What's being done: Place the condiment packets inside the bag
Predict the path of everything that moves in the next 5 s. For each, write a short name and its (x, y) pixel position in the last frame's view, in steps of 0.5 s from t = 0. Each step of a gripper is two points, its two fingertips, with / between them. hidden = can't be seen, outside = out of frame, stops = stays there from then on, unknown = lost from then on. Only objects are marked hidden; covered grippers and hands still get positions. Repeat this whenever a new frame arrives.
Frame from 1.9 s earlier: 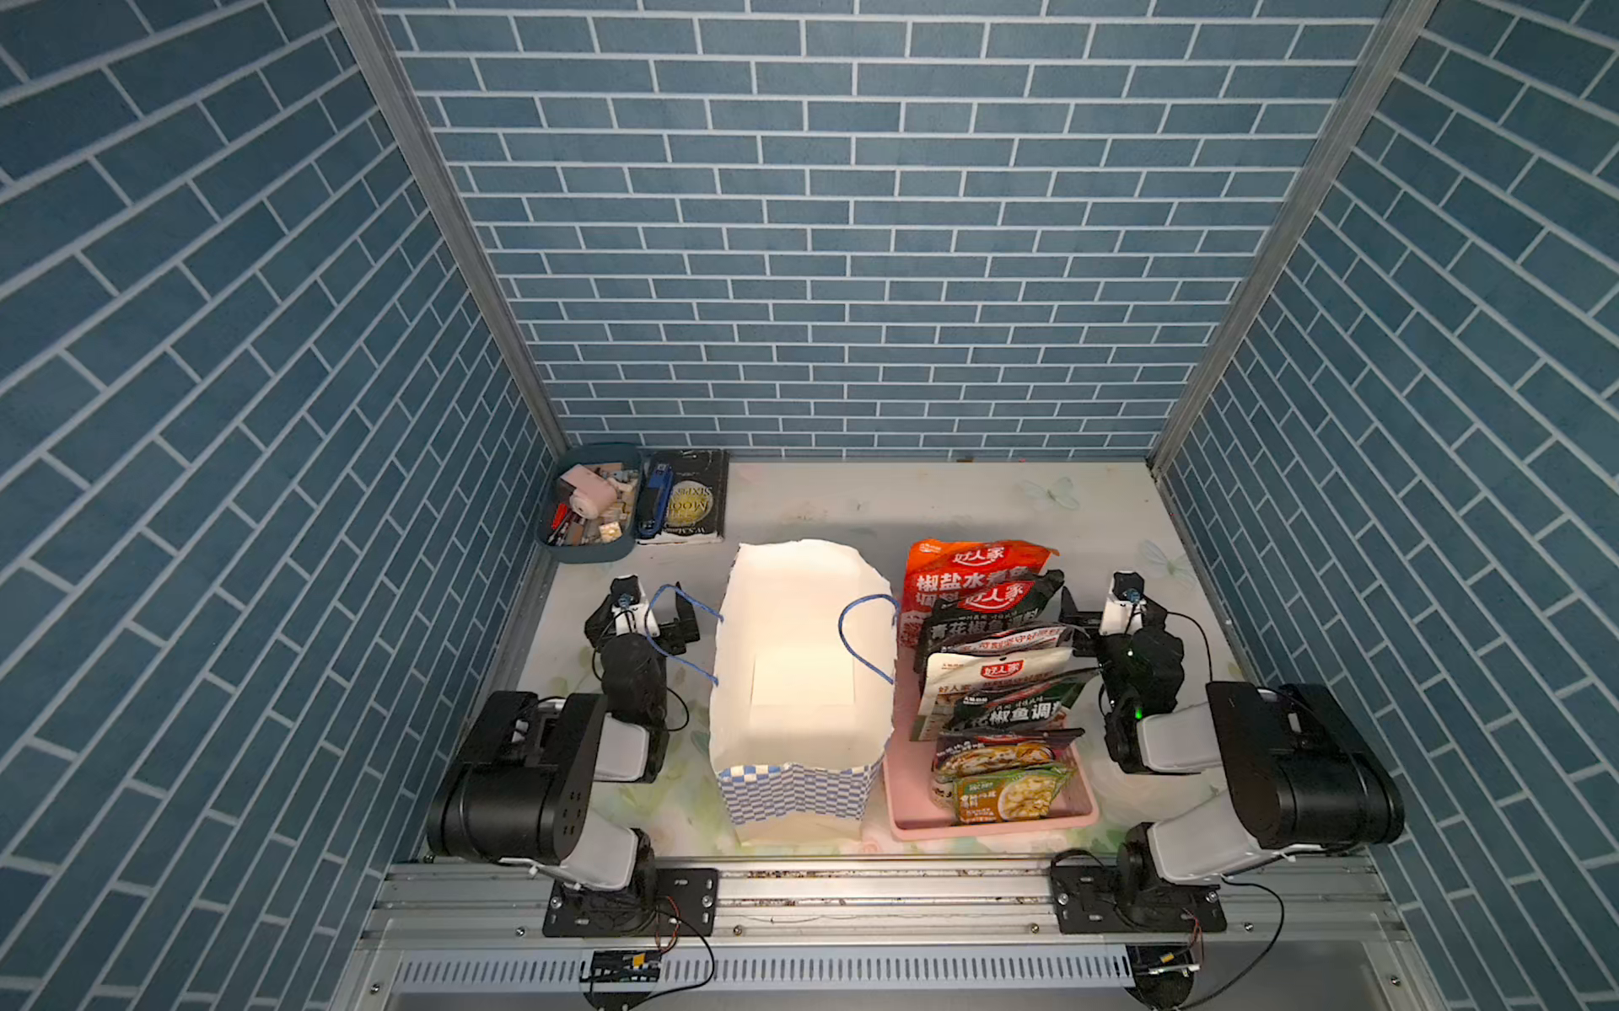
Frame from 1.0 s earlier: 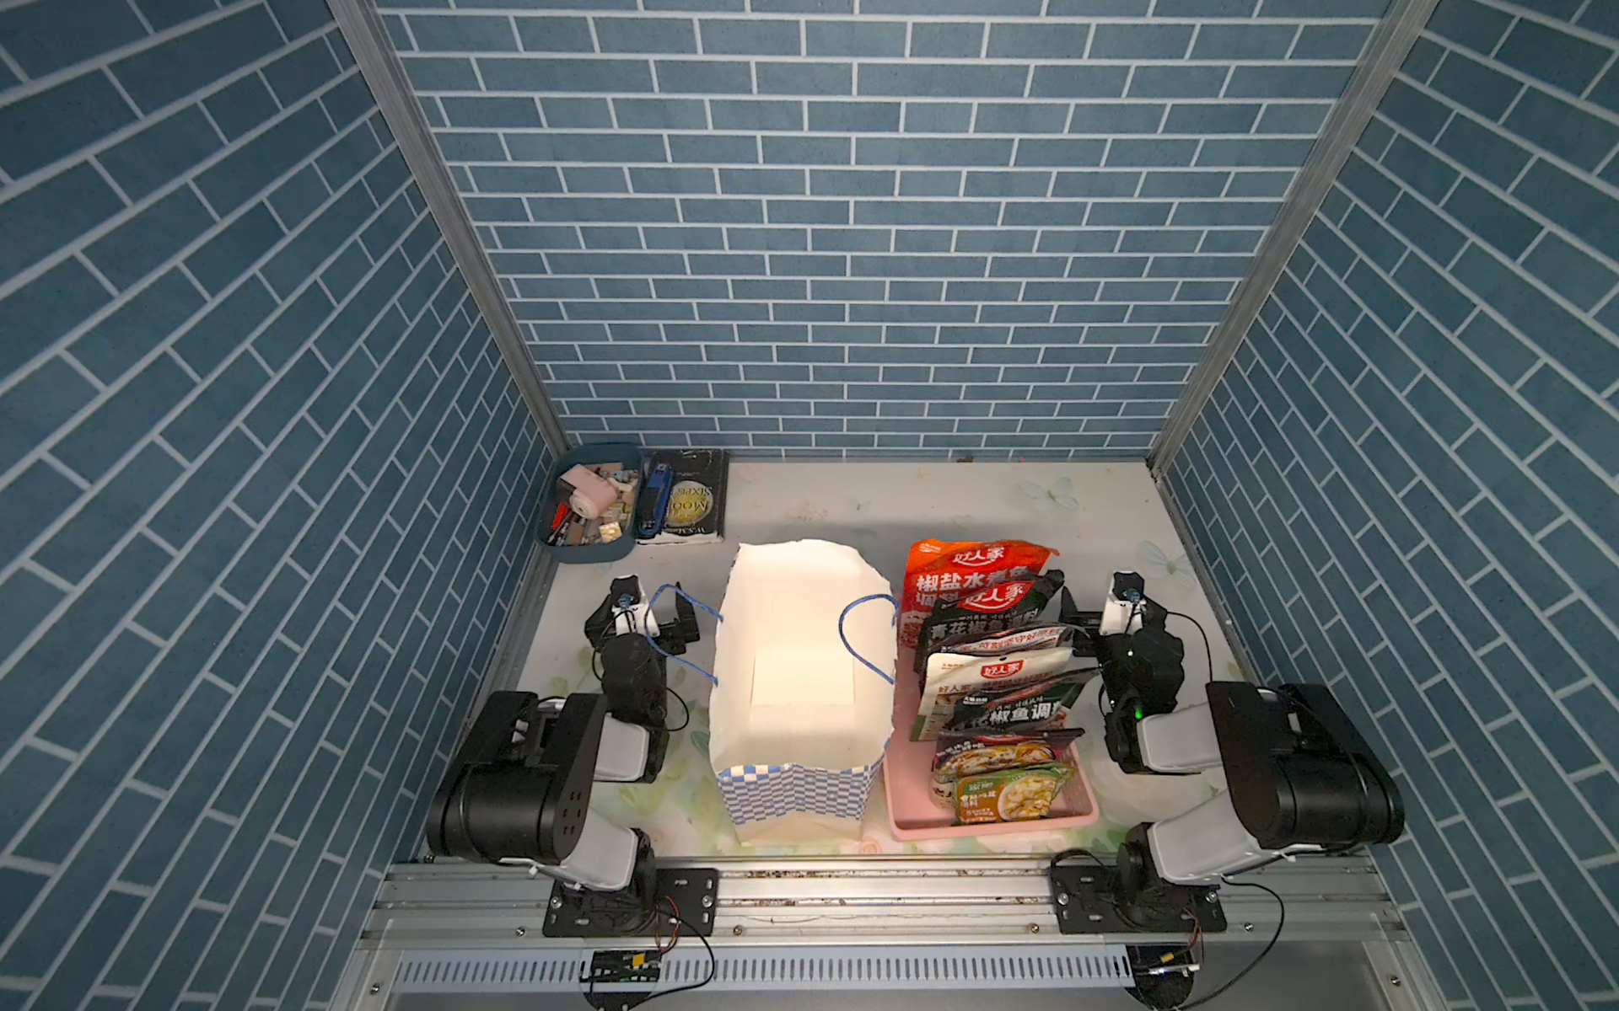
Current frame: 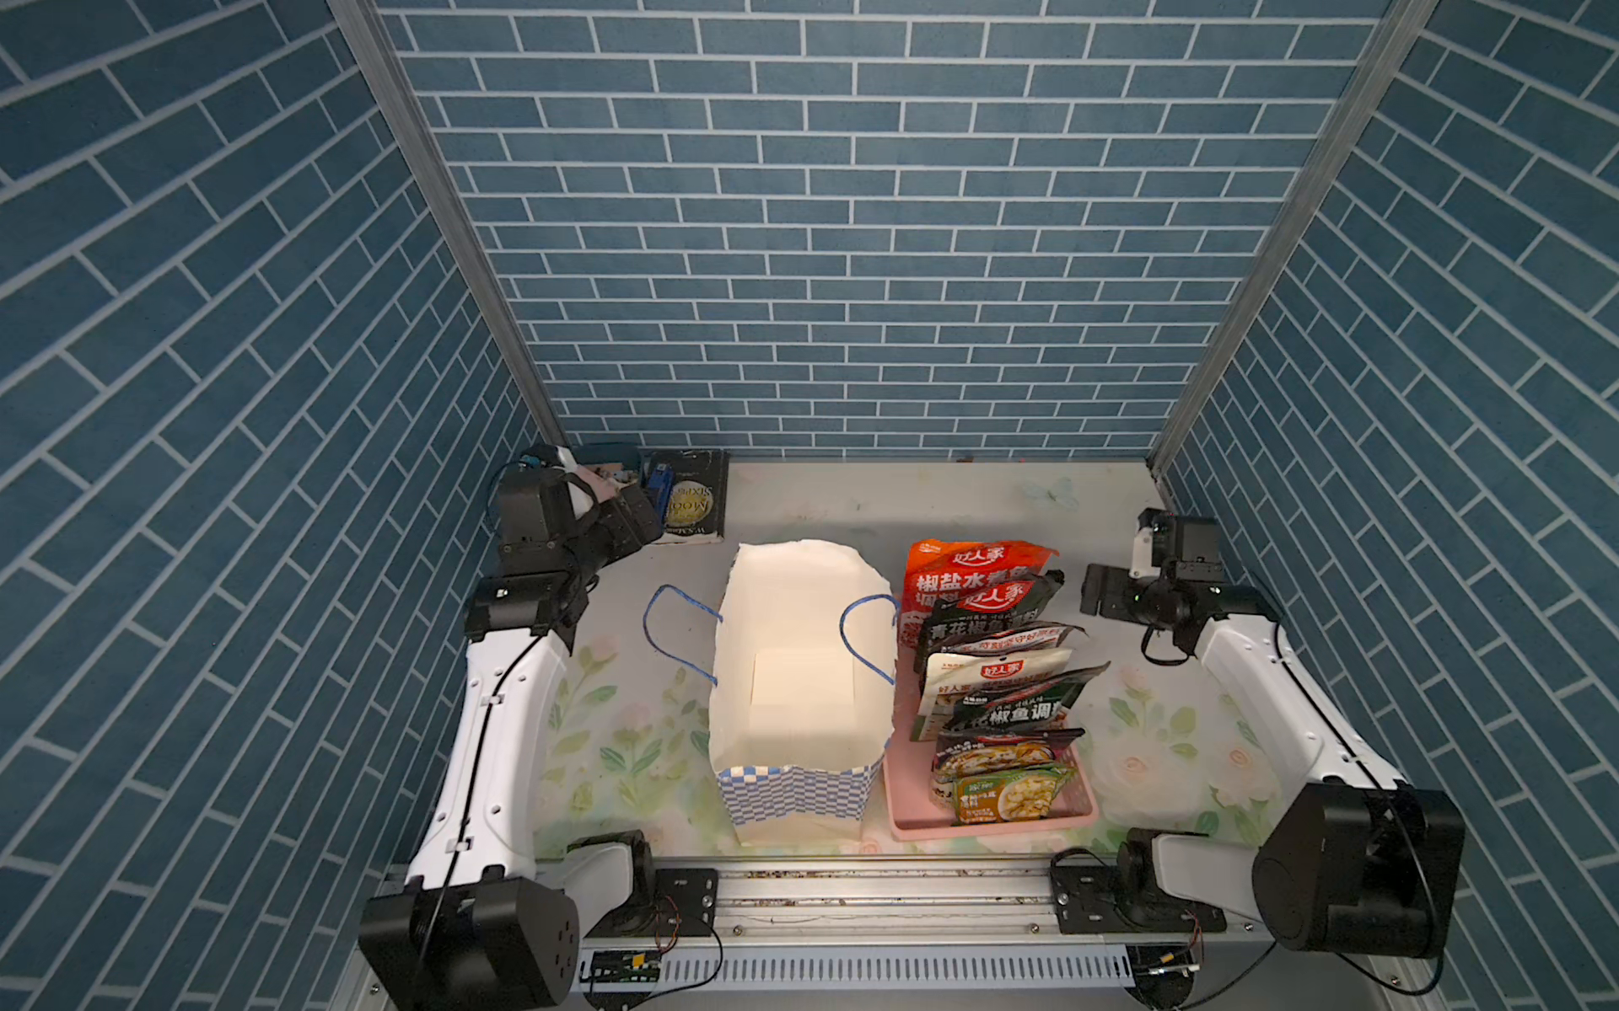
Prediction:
pink basket of packets: (989, 720) (989, 720) (991, 716) (1000, 690) (1018, 607) (1025, 579) (1025, 579) (1024, 579) (1012, 581) (1019, 575) (1033, 553)
orange-red condiment packet: (971, 596) (971, 596) (974, 593) (988, 573) (1002, 492) (1009, 468) (1009, 468) (1007, 468) (978, 475) stops
dark green condiment packet: (987, 627) (987, 625) (989, 621) (1003, 599) (1017, 516) (1022, 488) (1022, 488) (1021, 488) (1000, 493) (993, 504) (1002, 492)
robot's left gripper: (590, 527)/(652, 498) (679, 534)/(741, 522) (664, 538)/(730, 525) (658, 532)/(724, 519) (653, 531)/(720, 517) (651, 530)/(718, 514) (644, 520)/(712, 505) (643, 524)/(712, 509) (636, 528)/(706, 513) stops
robot's right gripper: (1086, 585)/(1148, 596) (1040, 661)/(1088, 672) (1029, 685)/(1059, 691) (1057, 655)/(1060, 655) (1076, 560)/(1080, 560) (1091, 521)/(1137, 525) (1145, 598)/(1190, 625) (1066, 641)/(1090, 671) (1063, 644)/(1074, 660) (1117, 612)/(1123, 615) (1133, 541)/(1143, 545)

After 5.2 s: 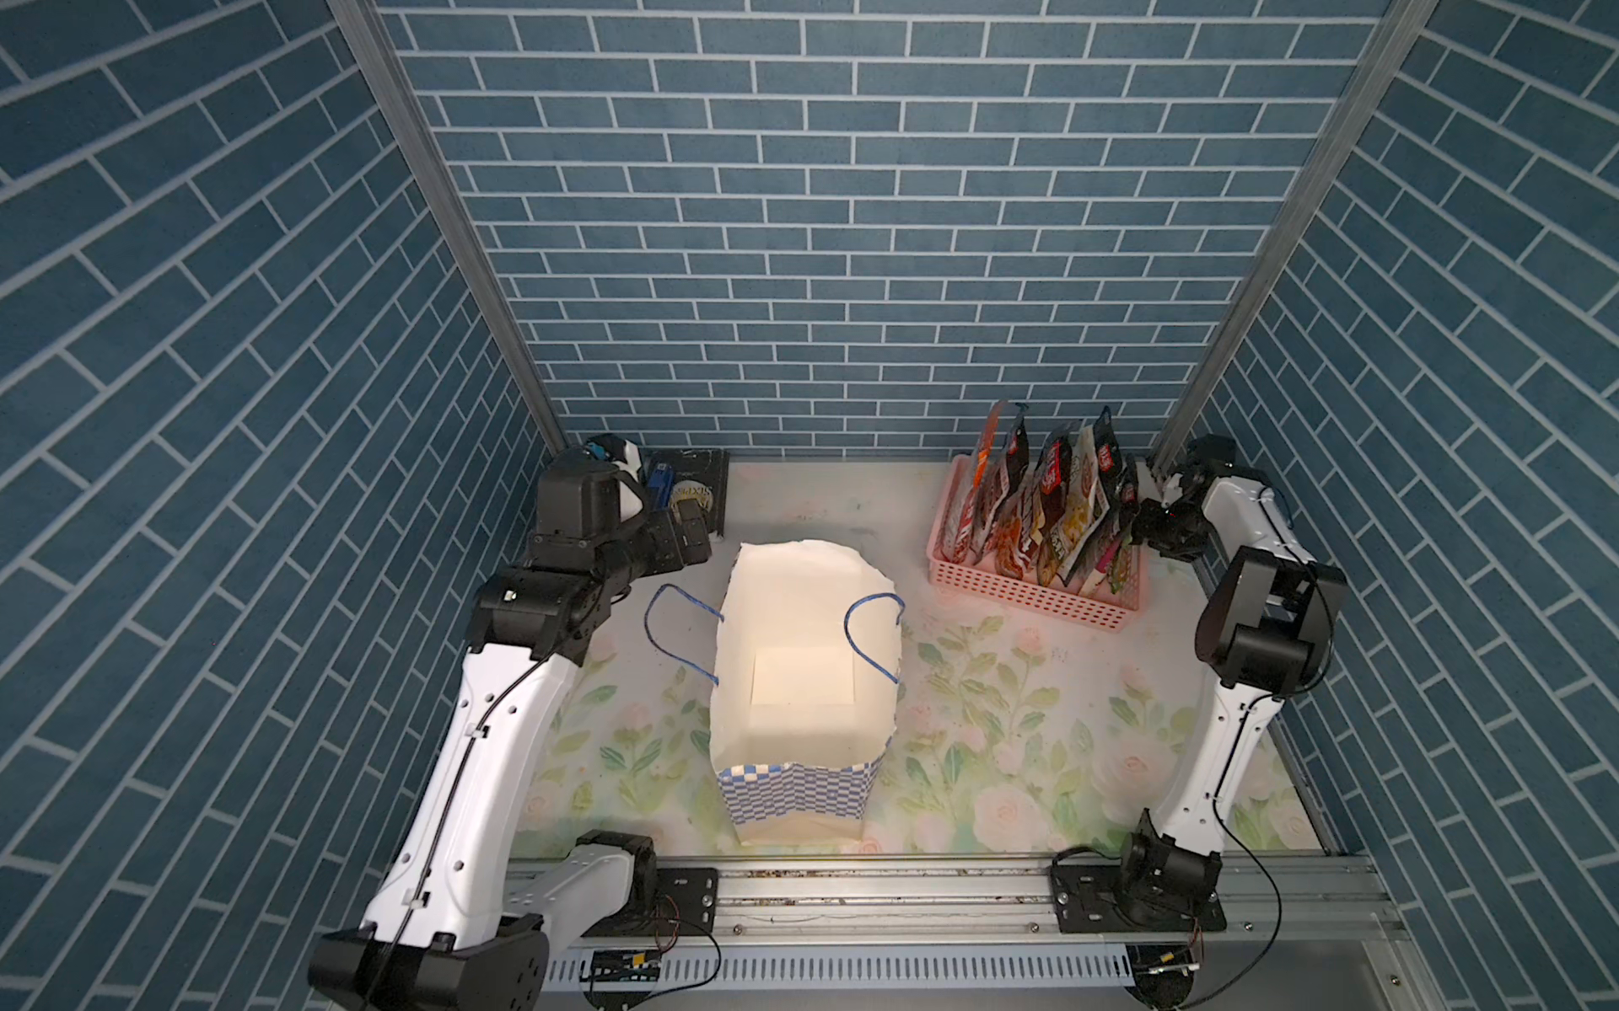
checkered paper bag: (802, 687) (807, 687) (812, 688) (810, 661) (826, 614) (839, 605) stops
robot's left gripper: (636, 531)/(707, 517) (695, 580)/(760, 576) (712, 616)/(758, 615) (742, 600)/(744, 600) (769, 533)/(771, 532) (766, 535)/(767, 534) (765, 536)/(767, 535) (766, 538)/(768, 537) (769, 536)/(771, 535) (761, 540)/(781, 532) (739, 531)/(788, 513)
robot's right gripper: (1129, 541)/(1159, 552) (1159, 525)/(1211, 550) (1167, 552)/(1212, 572) (1141, 537)/(1174, 548) (996, 523)/(1049, 519) (850, 531)/(917, 490) (886, 543)/(954, 509) (953, 550)/(970, 545) (935, 574)/(935, 575) (961, 549)/(991, 559) (975, 465)/(1024, 477)

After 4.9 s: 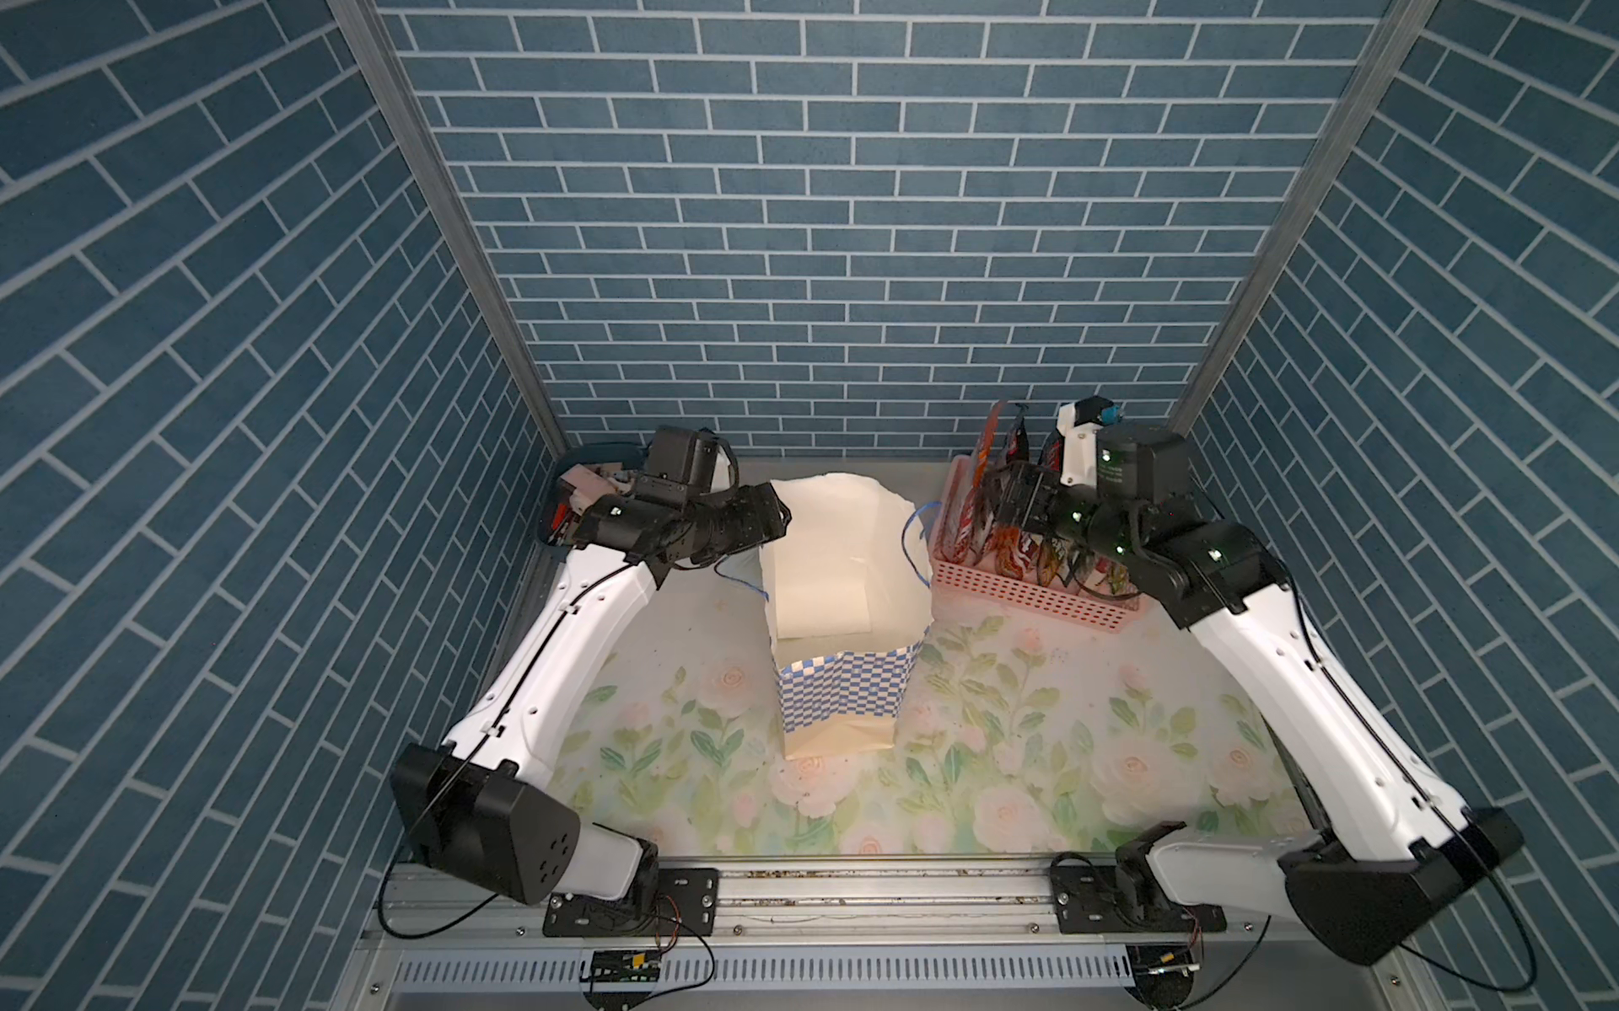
orange-red condiment packet: (976, 473) (976, 473) (976, 477) (976, 483) (977, 490) (973, 464) (940, 330) (824, 384) (831, 471) (847, 530) (847, 550)
robot's left gripper: (742, 534)/(789, 516) (719, 518)/(776, 496) (699, 547)/(762, 524) (743, 590)/(785, 570) (753, 579)/(783, 565) (754, 573)/(781, 562) stops
robot's right gripper: (985, 481)/(1033, 492) (975, 446)/(1021, 461) (958, 448)/(999, 462) (968, 447)/(1002, 459) (982, 450)/(995, 454) (997, 440)/(998, 440) (973, 336)/(974, 335) (867, 349)/(869, 347) (892, 455)/(893, 453) (877, 523)/(877, 521) (864, 524)/(864, 522)

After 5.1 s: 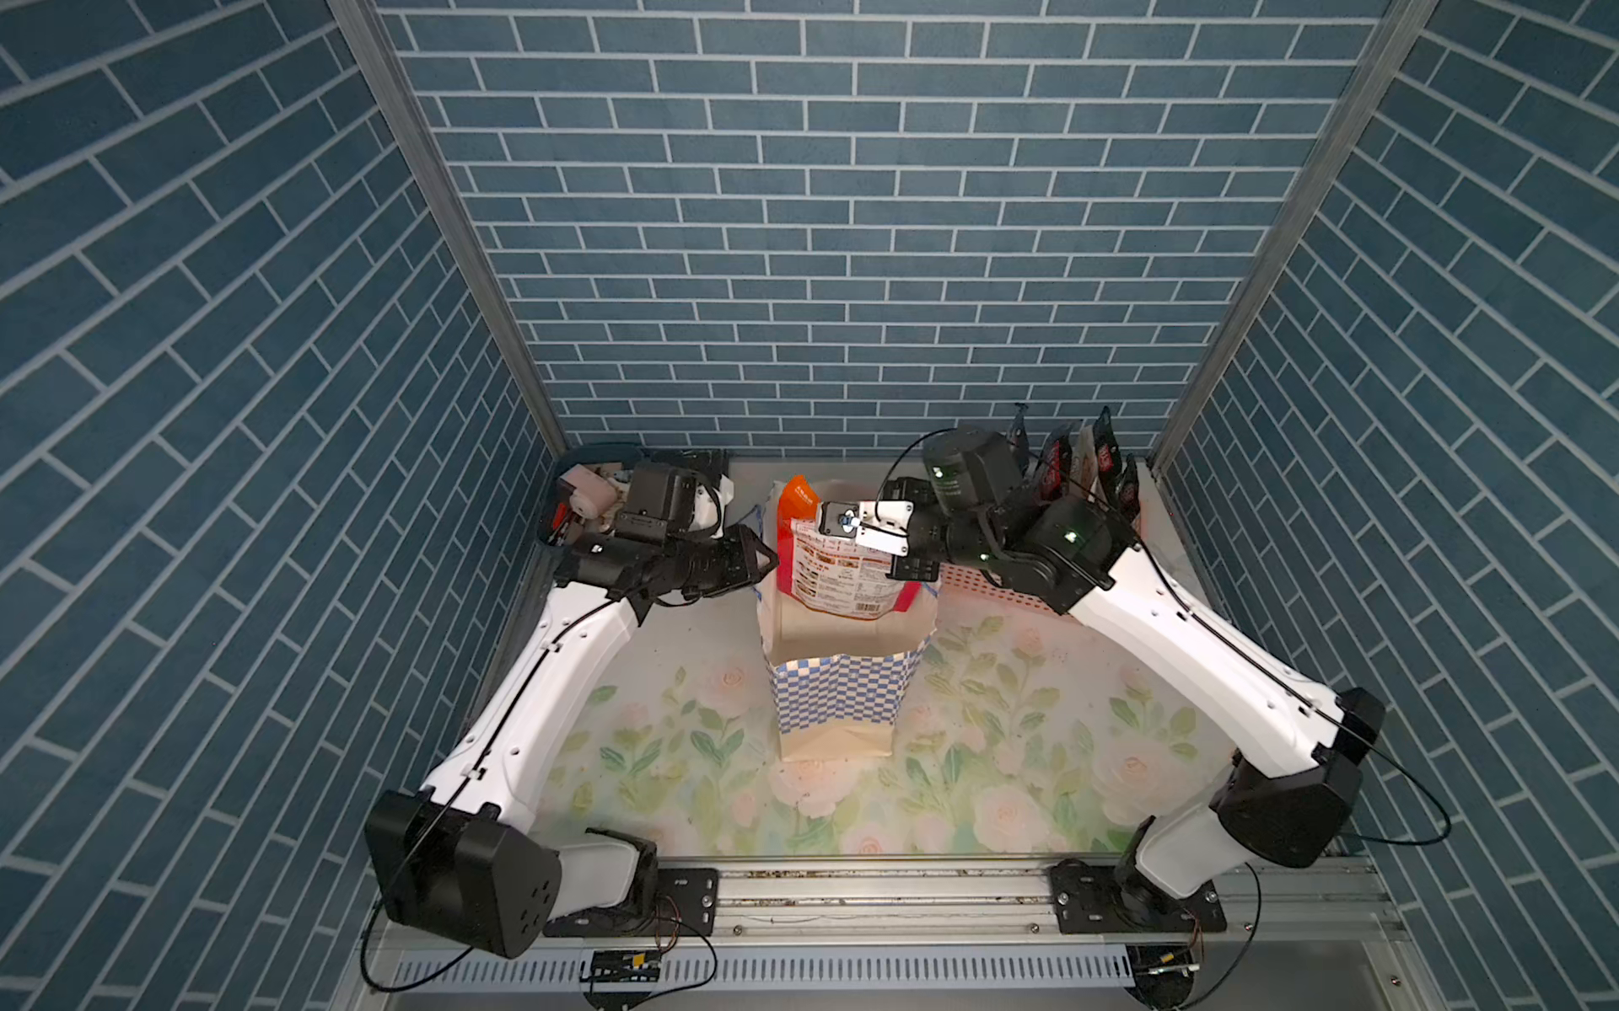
robot's left gripper: (759, 567)/(778, 560) (759, 567)/(778, 561) (759, 570)/(778, 564) (759, 570)/(777, 565) (760, 571)/(778, 566) (761, 572)/(780, 566) (759, 573)/(783, 565) (731, 510)/(782, 506) (767, 453)/(825, 496) (847, 479)/(853, 512) (858, 484)/(860, 519)
robot's right gripper: (857, 525)/(858, 523) (849, 516)/(849, 514) (852, 525)/(852, 523) (845, 543)/(845, 517) (851, 547)/(854, 504) (848, 526)/(848, 525) (844, 520)/(841, 500) (851, 536)/(852, 471) (859, 516)/(883, 438) (916, 518)/(968, 456) (984, 521)/(1051, 484)

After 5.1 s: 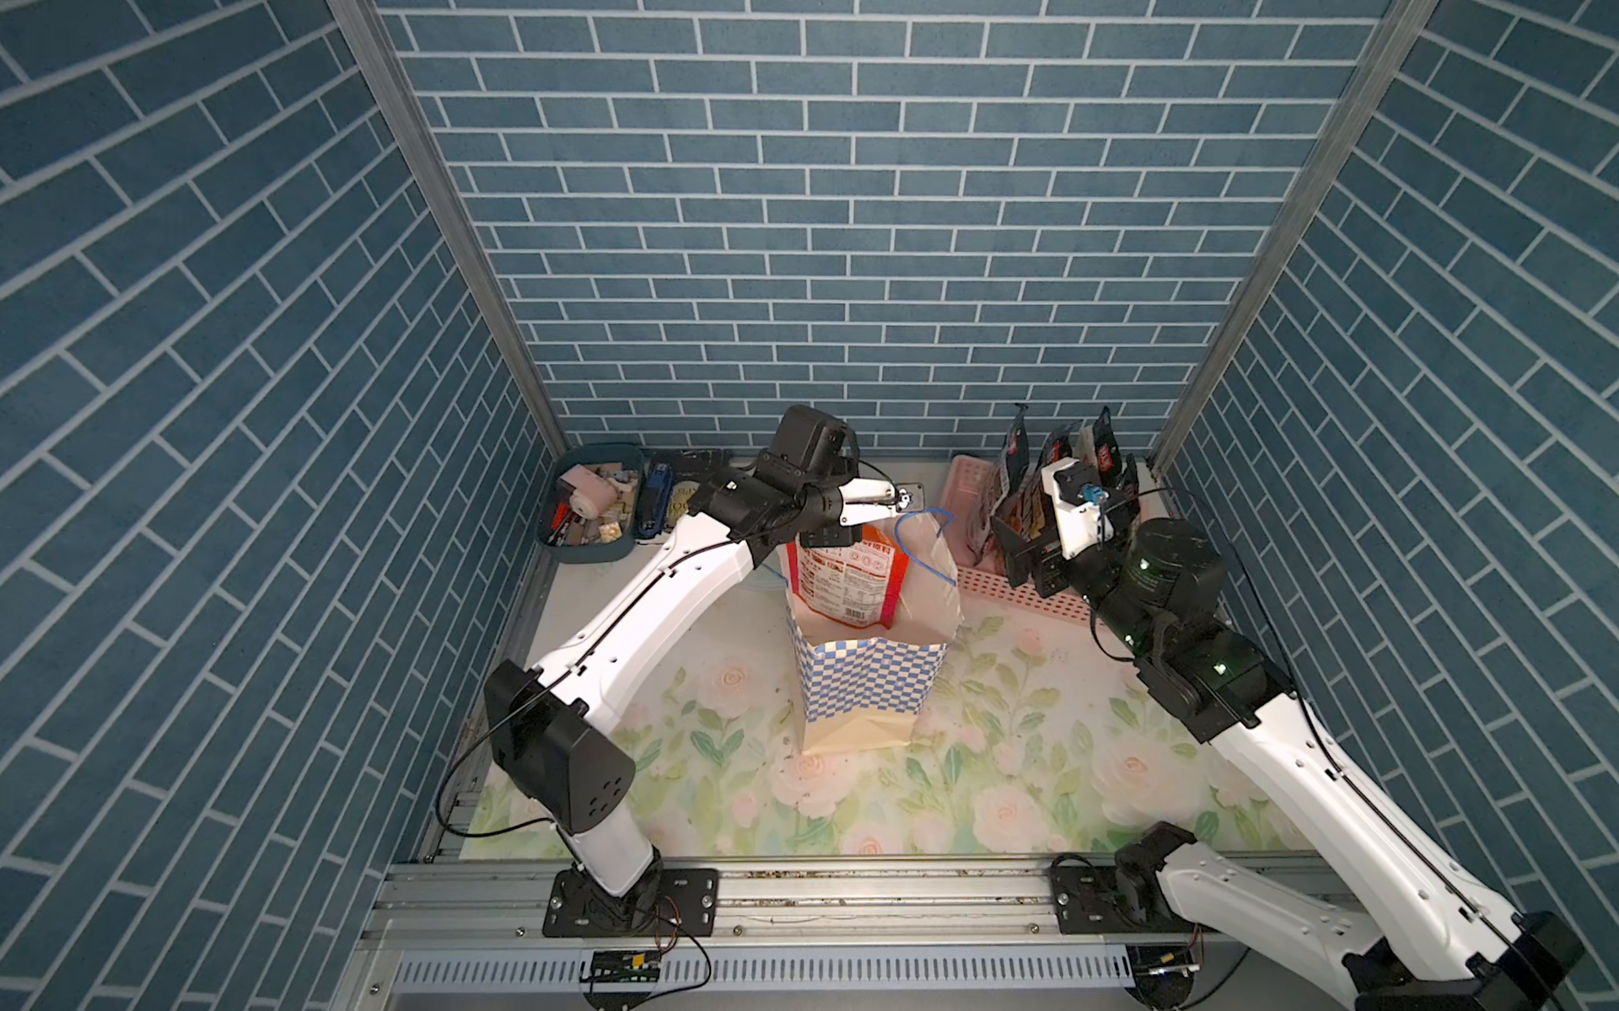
checkered paper bag: (870, 622) (870, 622) (872, 620) (884, 608) (886, 583) (883, 554) (850, 549) (837, 551) stops
orange-red condiment packet: (847, 569) (847, 570) (849, 575) (854, 560) (850, 540) (842, 521) (802, 516) (789, 526) stops
dark green condiment packet: (1007, 480) (1007, 480) (1007, 480) (1007, 480) (1007, 480) (1007, 480) (1002, 490) (1002, 494) (1009, 459) (983, 376) (911, 403)
robot's left gripper: (856, 482)/(858, 519) (847, 499)/(847, 535) (856, 500)/(857, 525) (850, 514)/(850, 516) (834, 498)/(835, 500) (832, 486)/(834, 487) (790, 497)/(792, 497) (774, 490)/(804, 493) (777, 451)/(843, 451) (689, 480)/(755, 471) (702, 489)/(766, 480)
robot's right gripper: (994, 519)/(1062, 486) (1019, 513)/(1084, 495) (1030, 503)/(1087, 497) (1023, 466)/(1065, 474) (994, 471)/(1038, 483) (995, 464)/(1035, 476) (992, 472)/(1017, 479) (1009, 475)/(1010, 475) (1022, 424)/(1023, 424) (1004, 294)/(1006, 294) (883, 329)/(885, 328)

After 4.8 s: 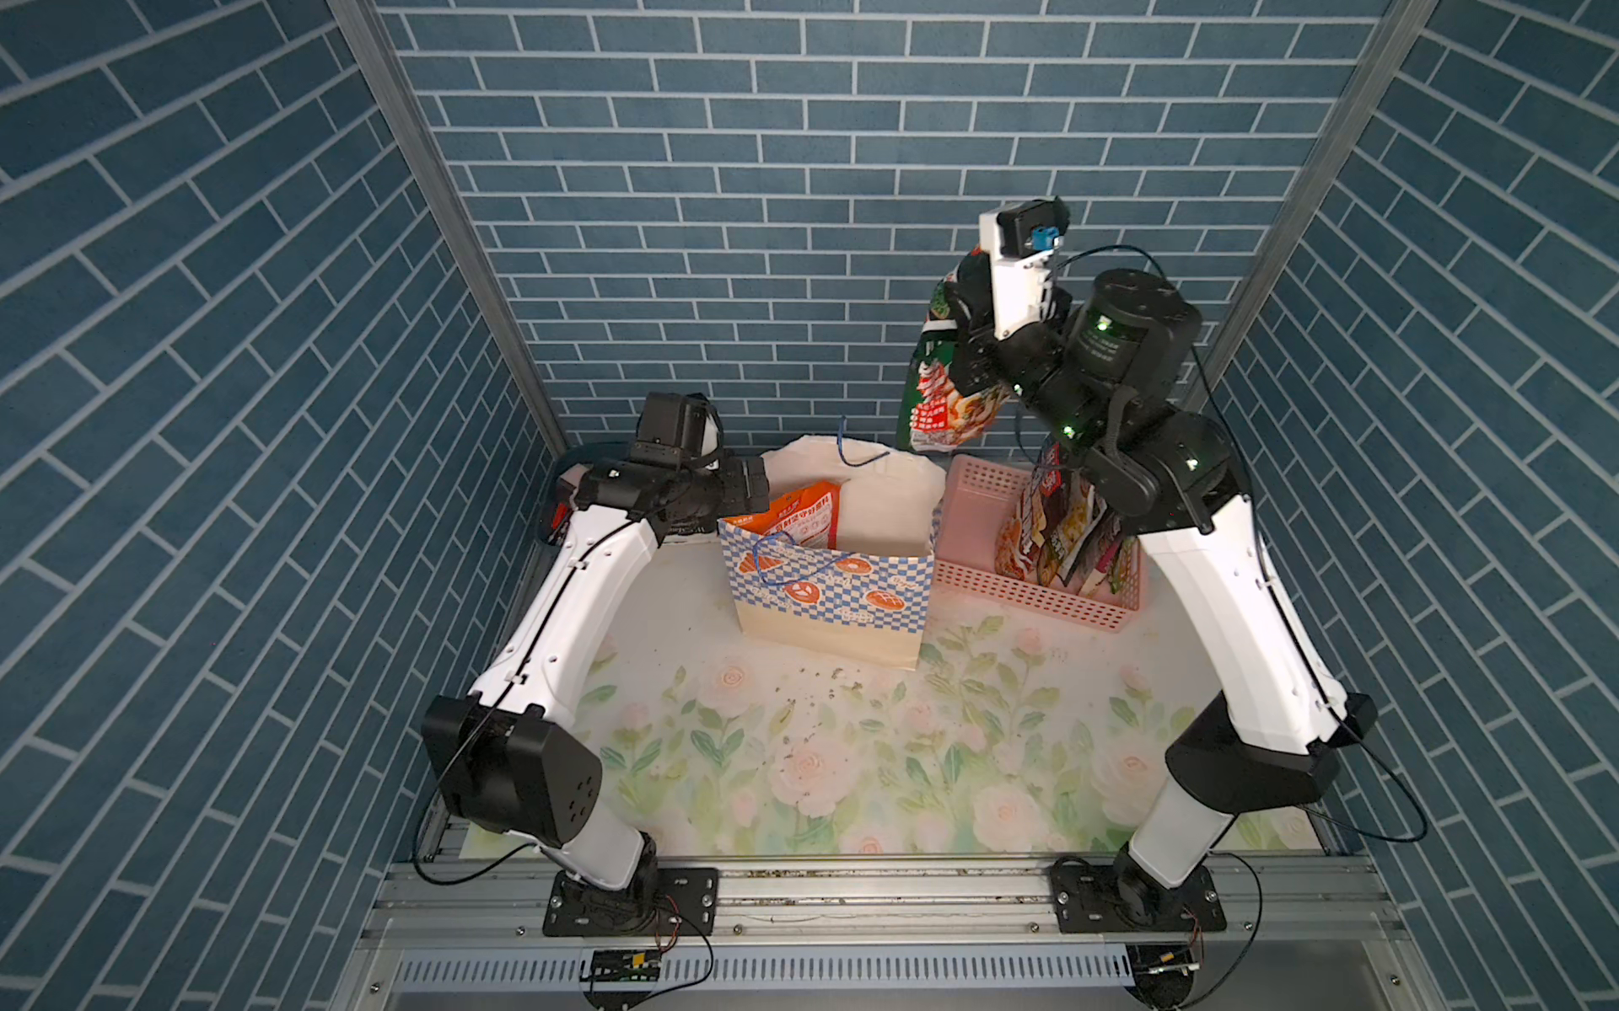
checkered paper bag: (835, 551) (832, 551) (830, 551) (831, 551) (825, 551) (825, 551) (837, 551) (852, 570) stops
orange-red condiment packet: (787, 528) (787, 531) (784, 528) (790, 528) (794, 526) (797, 526) (799, 526) (810, 544) stops
dark green condiment packet: (951, 369) (850, 455) (875, 480) (893, 473) (910, 511) (913, 525) (918, 533) (922, 544) (923, 554) stops
robot's left gripper: (703, 496)/(766, 487) (701, 488)/(766, 479) (712, 488)/(775, 482) (730, 498)/(791, 497) (734, 508)/(796, 511) (734, 513)/(795, 517) (751, 519)/(789, 521) (766, 549)/(795, 549) (765, 550)/(799, 550) (766, 545)/(808, 545) (768, 532)/(813, 533)
robot's right gripper: (945, 287)/(946, 287) (852, 401)/(852, 400) (879, 430)/(880, 430) (892, 401)/(893, 401) (905, 447)/(906, 446) (910, 481)/(911, 480) (931, 509)/(932, 508) (938, 528)/(939, 528) (944, 538)/(959, 531) (950, 521)/(986, 511) (1064, 446)/(1114, 455)

